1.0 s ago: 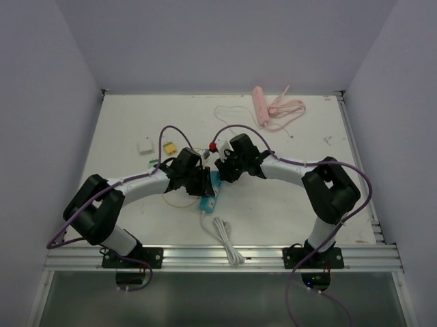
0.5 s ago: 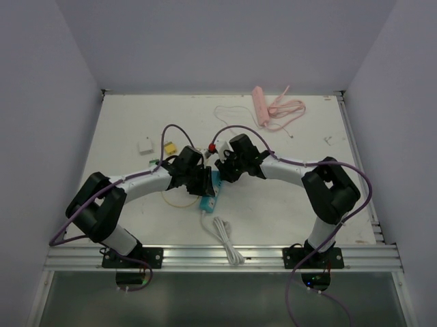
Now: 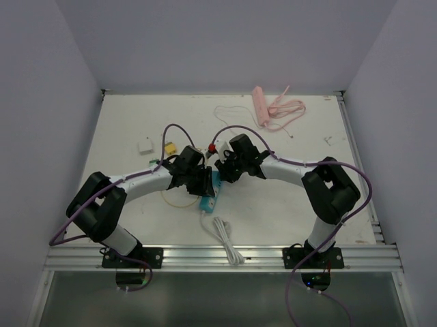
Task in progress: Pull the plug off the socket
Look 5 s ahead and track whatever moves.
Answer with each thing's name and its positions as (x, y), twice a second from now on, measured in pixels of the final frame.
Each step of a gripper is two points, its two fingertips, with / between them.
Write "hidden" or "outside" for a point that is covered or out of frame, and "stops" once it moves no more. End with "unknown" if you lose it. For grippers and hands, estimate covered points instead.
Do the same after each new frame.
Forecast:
teal power strip: (211, 192) (212, 193) (210, 191) (201, 185) (199, 185) (211, 175) (229, 158) (230, 163) (226, 166) stops
robot's left gripper: (207, 195)/(214, 195) (206, 195)/(213, 195) (205, 195)/(212, 195) (195, 187)/(203, 187) (194, 188)/(201, 188) (206, 181)/(212, 180) (225, 160)/(231, 159) (226, 168)/(232, 166) (215, 165)/(233, 160) (165, 121)/(191, 118) (50, 129)/(82, 118)
robot's right gripper: (221, 178)/(223, 175) (224, 179)/(225, 178) (225, 179)/(226, 178) (233, 176)/(234, 175) (263, 164)/(264, 163) (291, 167)/(292, 167) (294, 165)/(303, 170) (289, 156)/(307, 165) (299, 142)/(321, 151) (339, 131)/(370, 141) (366, 148)/(404, 155)

